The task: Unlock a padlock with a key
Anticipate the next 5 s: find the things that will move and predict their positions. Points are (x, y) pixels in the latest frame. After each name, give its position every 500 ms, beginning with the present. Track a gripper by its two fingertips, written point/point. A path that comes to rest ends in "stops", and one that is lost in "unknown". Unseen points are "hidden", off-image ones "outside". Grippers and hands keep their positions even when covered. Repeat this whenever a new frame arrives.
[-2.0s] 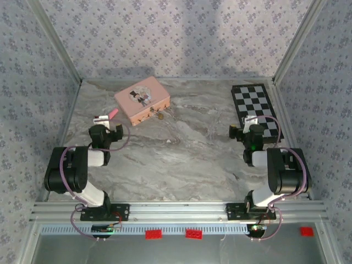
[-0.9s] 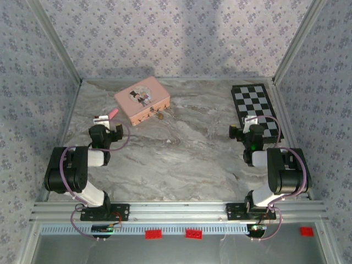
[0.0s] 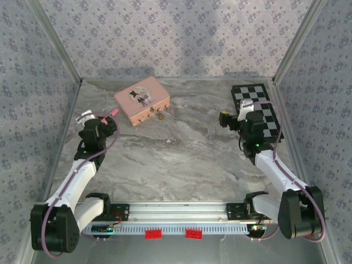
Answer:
small metal key: (235, 176) (235, 176) hidden hidden hidden hidden hidden hidden hidden hidden (207, 142)
robot's left gripper: (87, 126)/(105, 115) (104, 138)/(120, 128) (107, 140)/(125, 132) (109, 140)/(126, 132) (108, 139)/(125, 131) (107, 139)/(125, 131) (107, 139)/(125, 131) (107, 139)/(125, 131) (107, 139)/(125, 131) (108, 140)/(125, 132) (117, 139)/(133, 132)
robot's right gripper: (224, 111)/(244, 110) (216, 125)/(235, 129) (225, 161)/(241, 165) (230, 176)/(241, 180) (233, 175)/(241, 180) (235, 175)/(241, 182) (236, 176)/(240, 180) (237, 176)/(240, 180) (236, 174)/(237, 175) (229, 162)/(229, 162) (211, 145)/(211, 145)

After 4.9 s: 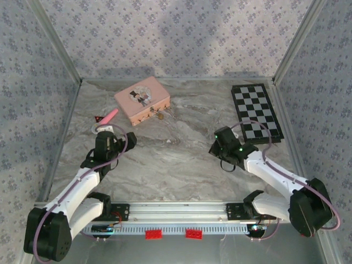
small metal key: (211, 144) (194, 136) (186, 128) (182, 129) (175, 131) (169, 135) (168, 135) (168, 134) (168, 134) (168, 133) (163, 130)
robot's left gripper: (114, 139)/(130, 132) (129, 138)/(143, 131) (136, 135)/(148, 127) (146, 130)/(157, 124) (153, 129)/(163, 125) (155, 126)/(164, 123) (161, 128)/(169, 126) (163, 128)/(168, 127) (164, 129)/(168, 128) (166, 128)/(167, 128) (163, 126)/(163, 126)
robot's right gripper: (215, 148)/(215, 148) (196, 137)/(196, 137) (186, 131)/(186, 131) (181, 131)/(181, 131) (176, 134)/(176, 134) (171, 138)/(171, 138) (169, 137)/(169, 137) (169, 137)/(169, 137) (168, 139)/(168, 139) (169, 139)/(169, 139) (171, 134)/(177, 131)

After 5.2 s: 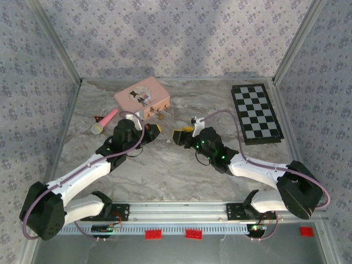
small metal key: (161, 129) (162, 126) (164, 123) (164, 123) (164, 123) (163, 123) (163, 124) (163, 125) (167, 127) (174, 130) (179, 134)
robot's left gripper: (159, 124)/(159, 124) (159, 120)/(159, 120) (162, 117)/(162, 117) (163, 117)/(163, 117) (162, 117)/(162, 117) (161, 116)/(161, 116) (160, 116)/(160, 116) (158, 117)/(158, 117) (140, 118)/(151, 112) (141, 127)/(156, 120) (149, 124)/(159, 118)
robot's right gripper: (174, 130)/(183, 128) (167, 127)/(173, 129) (166, 123)/(170, 125) (166, 122)/(168, 124) (165, 123)/(166, 124) (165, 123)/(165, 124) (164, 124)/(164, 124) (164, 125)/(164, 125) (168, 126)/(168, 126) (179, 132)/(179, 132) (184, 135)/(184, 135)

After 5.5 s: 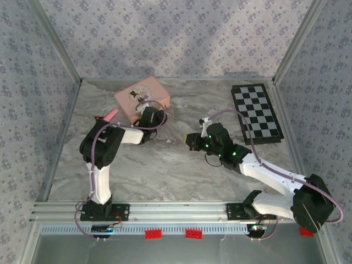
small metal key: (184, 137) (185, 136) (185, 136) (185, 136) (185, 137) (184, 138) (183, 139) (181, 141) (182, 145) (178, 145) (172, 143)
pink case: (142, 101) (142, 101) (142, 101) (142, 101) (142, 101) (141, 102) (141, 104) (141, 107) (144, 109) stops
robot's left gripper: (155, 116)/(163, 111) (155, 114)/(161, 110) (155, 114)/(159, 111) (155, 113)/(160, 110) (156, 113)/(158, 112) (154, 115)/(156, 114) (153, 120)/(154, 119) (156, 123)/(158, 122) (158, 127)/(160, 126) stops
robot's right gripper: (186, 136)/(186, 136) (188, 136)/(188, 136) (188, 136)/(188, 136) (187, 136)/(188, 136) (187, 137)/(187, 137) (186, 138)/(187, 138) (186, 139)/(186, 139) (183, 141)/(183, 141) (183, 145)/(183, 145) (179, 146)/(179, 146) (174, 144)/(174, 144)

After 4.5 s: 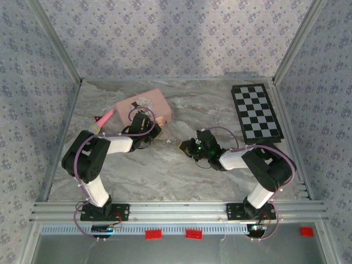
small metal key: (178, 145) (172, 143) (169, 141) (168, 140) (167, 139) stops
robot's right gripper: (179, 146)/(179, 146) (174, 144)/(174, 144) (171, 141)/(171, 141) (170, 140)/(170, 140) stops

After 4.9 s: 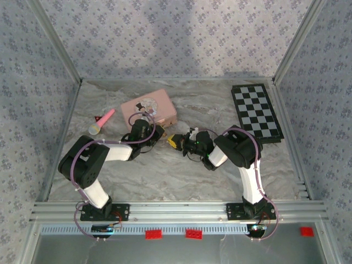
robot's right gripper: (169, 138)/(169, 138) (169, 138)/(169, 138) (169, 137)/(169, 137) (169, 137)/(169, 137) (170, 135)/(171, 140) (174, 140)/(176, 144) (172, 140)/(176, 141) (167, 154)/(172, 149) (166, 150)/(169, 145) (165, 147)/(168, 142) (164, 144)/(167, 140)

